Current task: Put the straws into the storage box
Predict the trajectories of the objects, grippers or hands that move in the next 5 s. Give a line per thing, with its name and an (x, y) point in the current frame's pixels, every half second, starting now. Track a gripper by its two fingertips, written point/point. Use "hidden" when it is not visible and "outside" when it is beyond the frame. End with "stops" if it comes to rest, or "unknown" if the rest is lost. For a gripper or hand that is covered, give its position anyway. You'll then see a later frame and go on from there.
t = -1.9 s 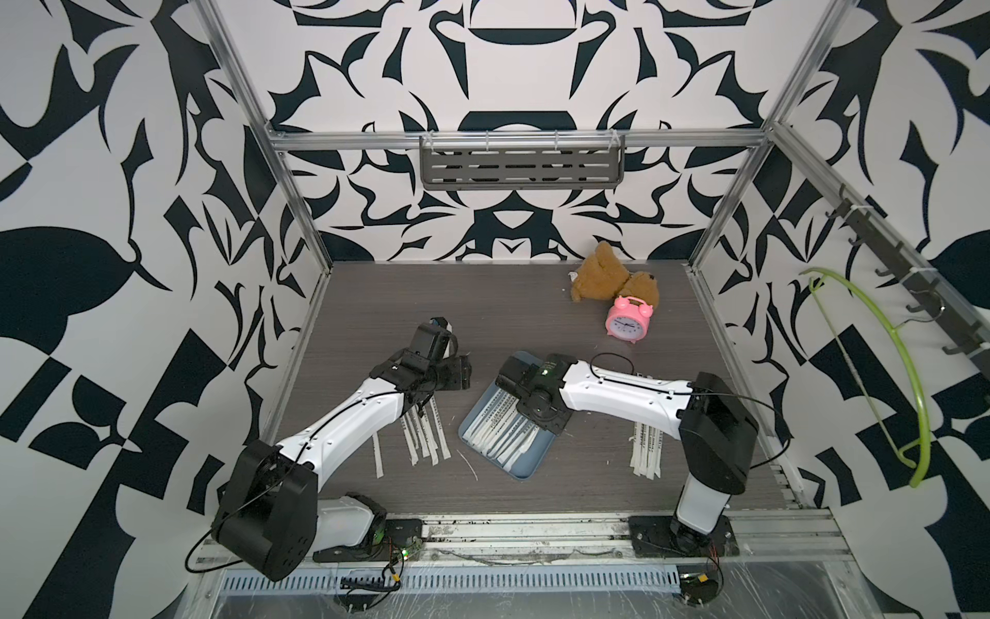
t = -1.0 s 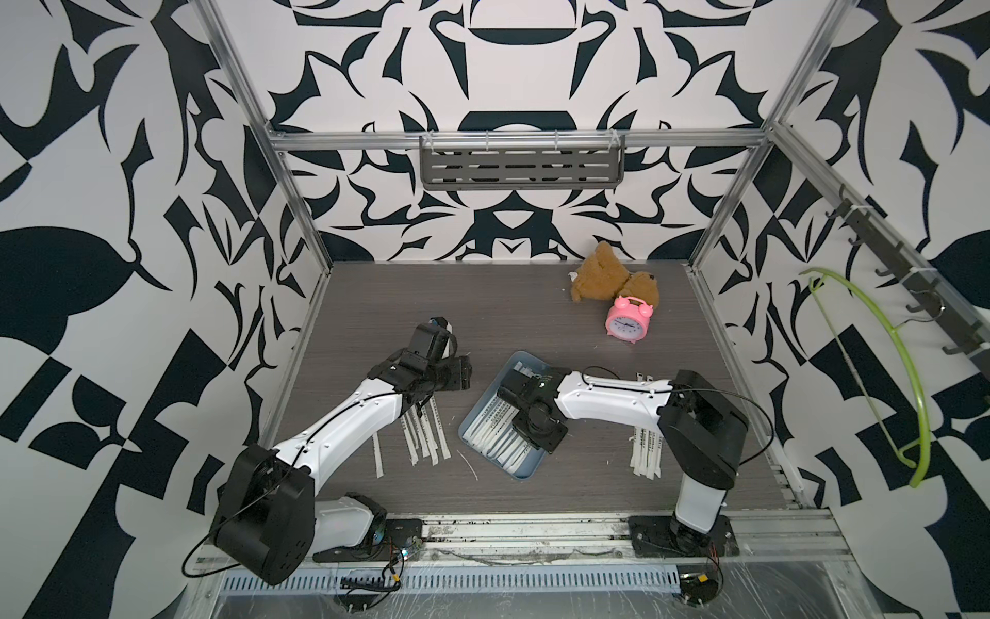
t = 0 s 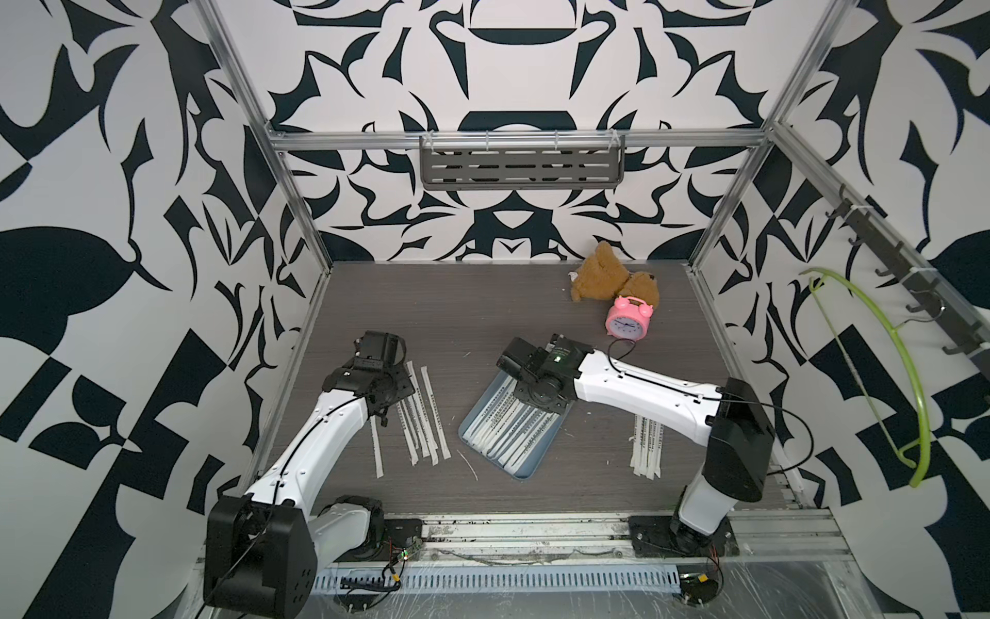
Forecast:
paper-wrapped straw: (435, 413) (435, 413) (435, 413) (435, 413) (436, 414) (447, 406) (496, 398) (531, 419) (542, 429) stops
robot's left gripper: (382, 395)/(404, 384) (360, 419)/(379, 404) (426, 401)/(443, 394) (430, 407)/(442, 402) (435, 412)/(440, 410) (439, 405)/(440, 405) (500, 382)/(501, 382) (540, 423)/(541, 423) (551, 432)/(553, 434) (548, 430)/(555, 433) (506, 361)/(531, 369)
robot's right gripper: (532, 394)/(541, 398) (543, 391)/(552, 393) (552, 384)/(560, 386) (553, 383)/(561, 385) (553, 385)/(561, 388) (551, 384)/(559, 386) (584, 362)/(591, 366) (612, 366)/(620, 370) (608, 370)/(615, 375) (609, 375)/(616, 379) (644, 410)/(653, 413)

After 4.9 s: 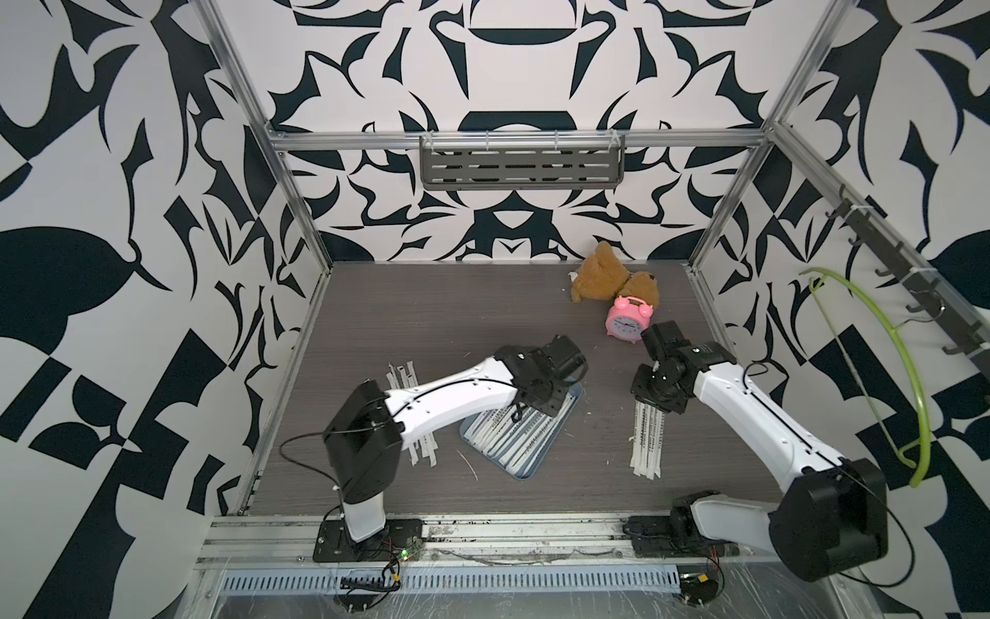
paper-wrapped straw: (639, 421) (639, 421) (639, 421) (639, 419) (619, 413) (570, 408) (533, 417) (528, 419) stops
robot's left gripper: (535, 391)/(553, 400) (432, 369)/(460, 368) (433, 380)/(458, 373) (439, 380)/(463, 372) (439, 379)/(463, 373) (440, 380)/(464, 374) (440, 382)/(464, 376) (440, 383)/(464, 377) (434, 385)/(455, 379) (375, 408)/(395, 392) (359, 426)/(377, 411)
robot's right gripper: (640, 397)/(649, 401) (648, 423)/(654, 426) (641, 421)/(650, 425) (642, 421)/(646, 422) (627, 409)/(630, 410) (558, 396)/(559, 397) (546, 416)/(546, 416) (545, 426)/(548, 428) (543, 421)/(551, 427) (541, 399)/(550, 403) (547, 394)/(556, 396)

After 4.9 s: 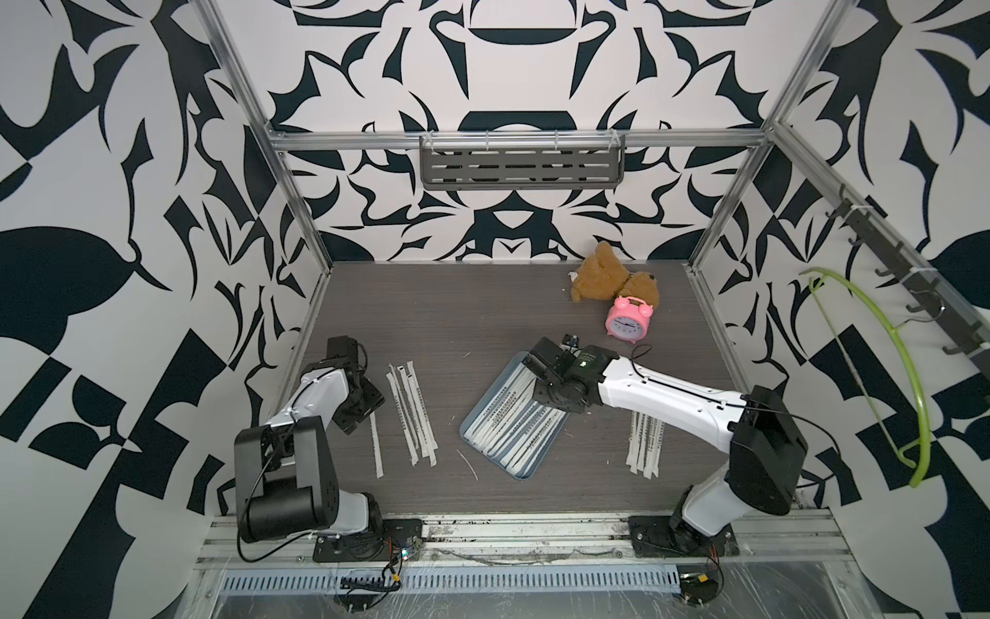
paper-wrapped straw: (373, 429) (379, 425) (392, 419) (447, 408) (501, 397) (531, 401) (535, 413) stops
robot's left gripper: (356, 424)/(375, 407) (372, 421)/(378, 416) (377, 405)/(378, 404) (421, 353)/(422, 353) (498, 376)/(499, 377) (540, 410)/(541, 410) (538, 419)/(539, 419) (541, 420)/(545, 423) (524, 403)/(535, 410) (407, 401)/(419, 397) (398, 411)/(408, 406)
robot's right gripper: (546, 394)/(555, 397) (552, 393)/(560, 396) (549, 393)/(558, 395) (571, 378)/(579, 381) (598, 370)/(606, 373) (615, 372)/(623, 375) (612, 378)/(619, 382) (611, 379)/(619, 383) (609, 380)/(616, 383) (598, 383)/(606, 386) (592, 384)/(600, 387)

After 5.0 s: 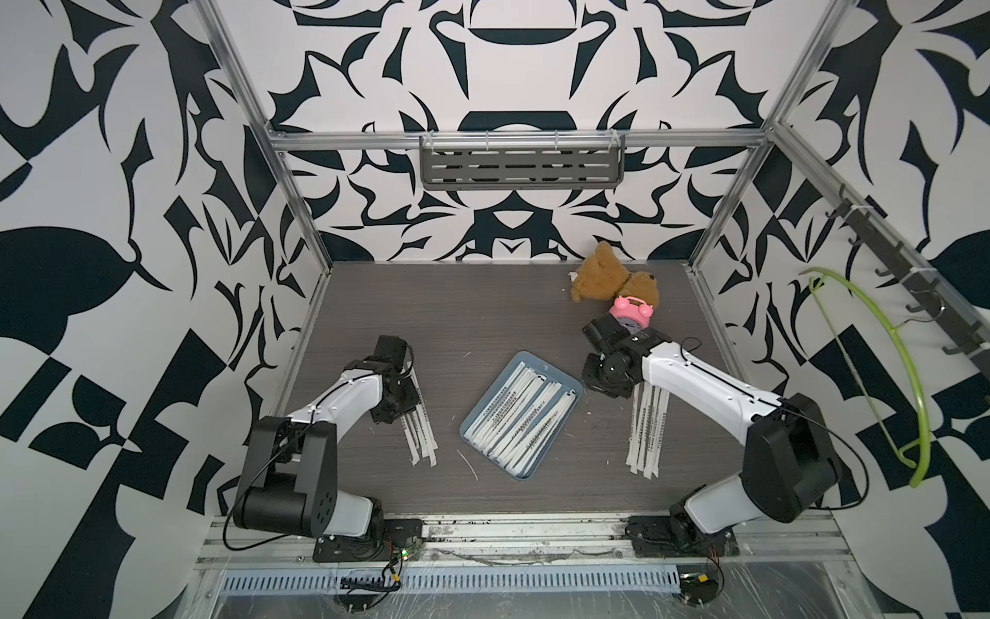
paper-wrapped straw: (402, 418) (402, 418) (402, 418) (405, 415) (402, 388) (532, 388) (536, 409) (536, 414) stops
robot's left gripper: (398, 412)/(408, 408) (398, 412)/(406, 407) (396, 413)/(404, 408) (401, 413)/(403, 412) (401, 374)/(402, 373) (530, 393)/(530, 394) (541, 417)/(541, 418) (534, 417)/(537, 419) (532, 416)/(539, 421) (492, 363)/(510, 371) (416, 365)/(442, 365)
robot's right gripper: (592, 384)/(600, 387) (592, 384)/(600, 387) (592, 384)/(599, 387) (592, 384)/(599, 387) (592, 384)/(599, 386) (604, 380)/(611, 383) (607, 380)/(615, 383) (607, 381)/(614, 384) (607, 382)/(614, 385) (629, 410)/(637, 413) (631, 415)/(641, 417)

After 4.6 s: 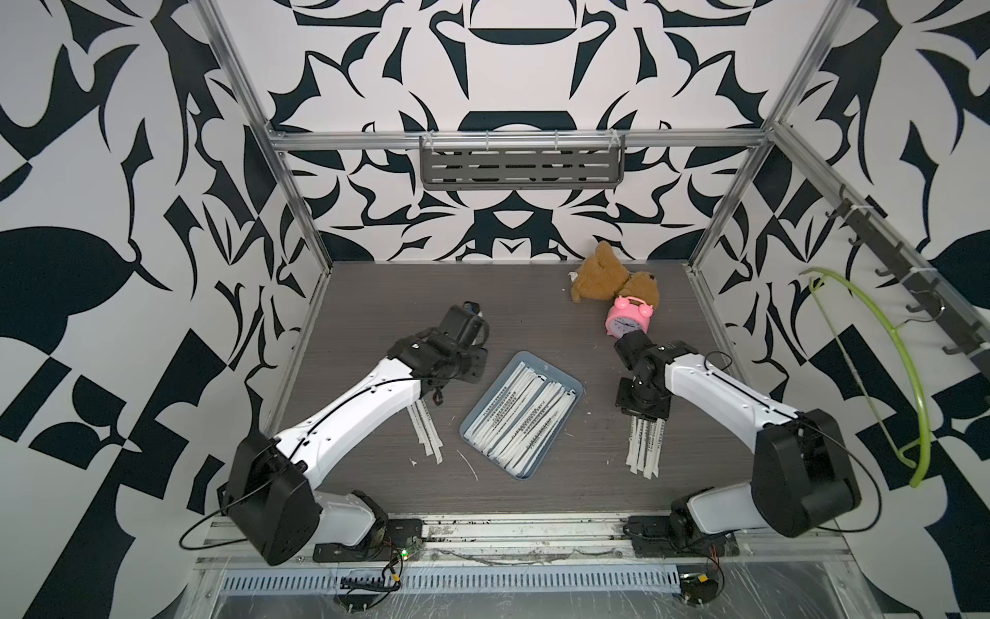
robot's left gripper: (462, 357)/(483, 363) (417, 366)/(442, 365) (419, 382)/(443, 381) (421, 385)/(444, 384) (425, 390)/(448, 387) (421, 390)/(445, 387) (418, 390)/(442, 387) (405, 408)/(420, 401) (402, 417)/(417, 408) (396, 415)/(411, 405) (406, 411)/(412, 408)
robot's right gripper: (629, 413)/(639, 416) (631, 414)/(640, 416) (628, 411)/(629, 412) (617, 399)/(617, 399) (551, 398)/(551, 398) (536, 417)/(536, 417) (528, 416)/(537, 422) (529, 366)/(540, 370) (530, 378)/(540, 381) stops

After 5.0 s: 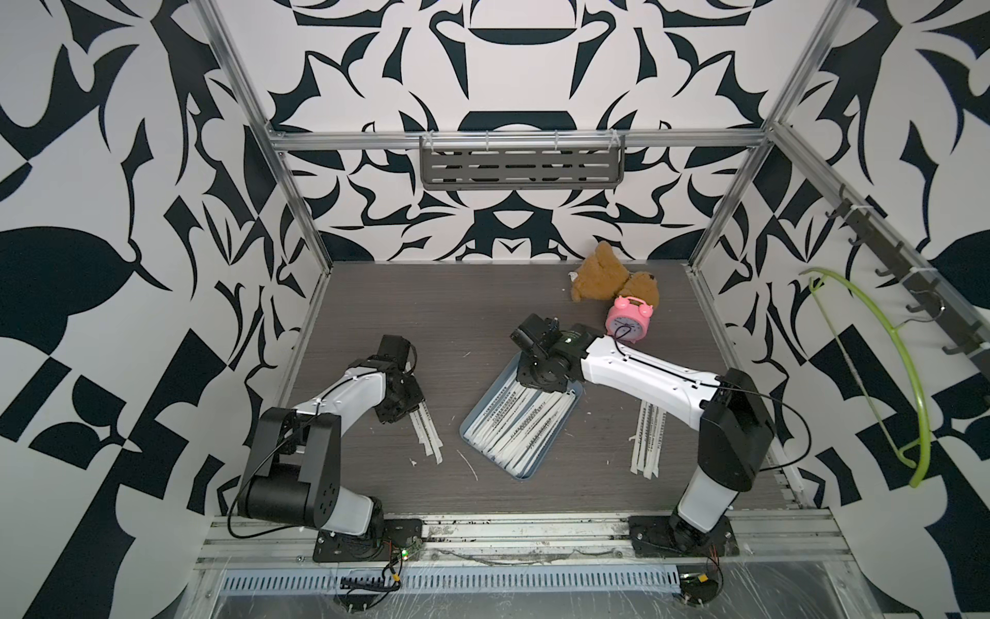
paper-wrapped straw: (408, 409) (402, 409) (402, 409) (401, 407) (417, 398) (511, 385) (523, 406) stops
robot's left gripper: (406, 411)/(412, 408) (396, 422)/(406, 416) (398, 403)/(409, 398) (399, 408)/(404, 406) (392, 384)/(393, 383) (520, 397)/(521, 398) (531, 425)/(532, 425) (529, 427)/(530, 428) (525, 422)/(532, 427) (484, 367)/(500, 372) (431, 373)/(453, 372)
robot's right gripper: (527, 379)/(535, 381) (526, 379)/(533, 381) (527, 382)/(534, 384) (527, 382)/(533, 384) (532, 379)/(538, 381) (588, 366)/(595, 369) (597, 368)/(603, 371) (596, 369)/(602, 372) (600, 378)/(606, 380) (637, 417)/(644, 420) (635, 423)/(644, 426)

